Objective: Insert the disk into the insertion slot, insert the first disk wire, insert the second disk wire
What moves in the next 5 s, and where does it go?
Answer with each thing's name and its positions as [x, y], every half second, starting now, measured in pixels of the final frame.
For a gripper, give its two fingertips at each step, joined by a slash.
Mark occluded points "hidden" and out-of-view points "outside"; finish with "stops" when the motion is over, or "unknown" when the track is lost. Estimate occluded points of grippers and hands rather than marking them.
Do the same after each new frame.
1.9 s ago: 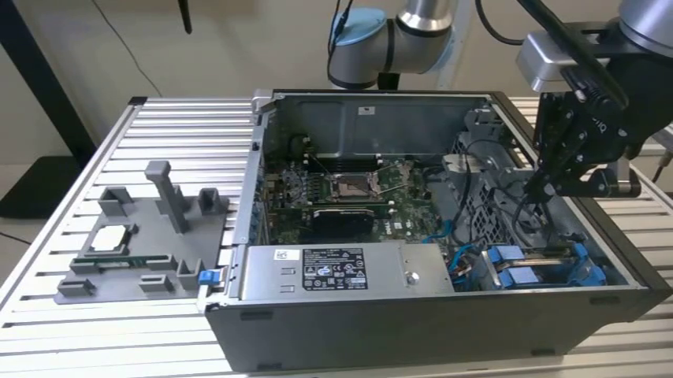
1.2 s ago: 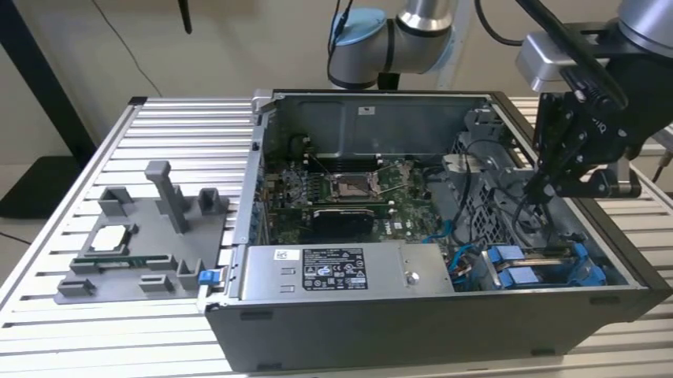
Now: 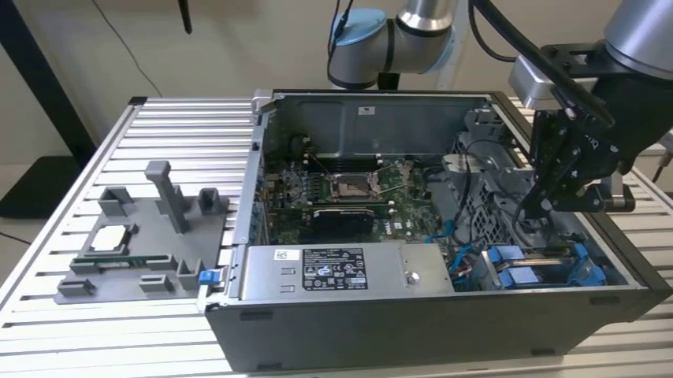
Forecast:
gripper: [532, 212]/[532, 212] [532, 213]/[532, 213] [532, 213]/[532, 213] [531, 215]/[531, 215] [532, 222]/[532, 222] [536, 228]/[536, 228] [540, 235]/[540, 235] [540, 235]/[540, 235] [540, 236]/[540, 236] [544, 239]/[544, 239] [544, 242]/[544, 242]

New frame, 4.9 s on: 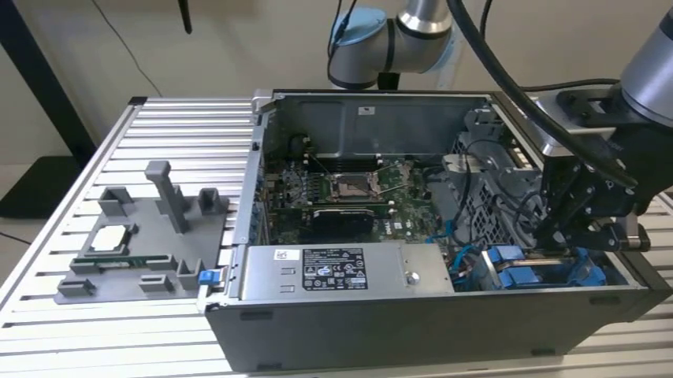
gripper: [544, 241]/[544, 241] [546, 243]/[546, 243] [545, 244]/[545, 244] [545, 245]/[545, 245] [545, 244]/[545, 244] [544, 244]/[544, 244] [543, 245]/[543, 245] [542, 245]/[542, 245] [543, 244]/[543, 244] [539, 197]/[575, 264] [541, 193]/[577, 261]

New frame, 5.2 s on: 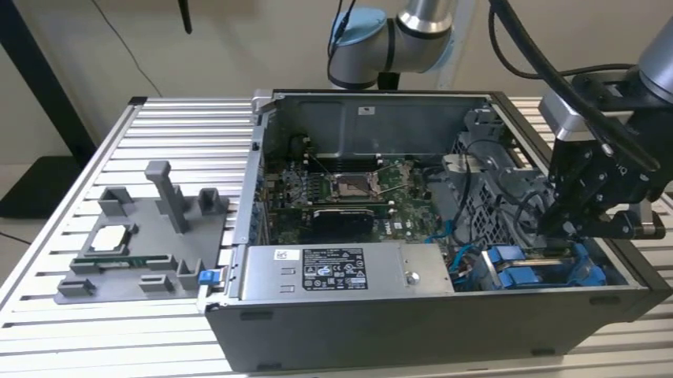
gripper: [542, 190]/[578, 258] [541, 189]/[577, 257] [555, 226]/[555, 226] [552, 230]/[552, 230] [551, 234]/[551, 234] [552, 236]/[552, 236] [552, 236]/[552, 236] [553, 238]/[553, 238] [552, 241]/[552, 241] stops

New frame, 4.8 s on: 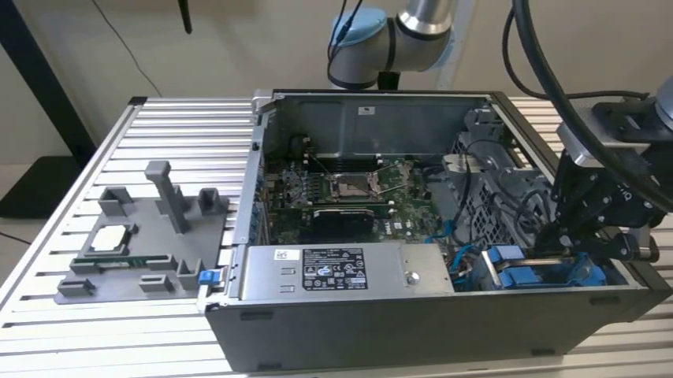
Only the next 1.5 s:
gripper: [549, 244]/[549, 244] [548, 244]/[548, 244] [539, 209]/[570, 277] [543, 200]/[574, 268]

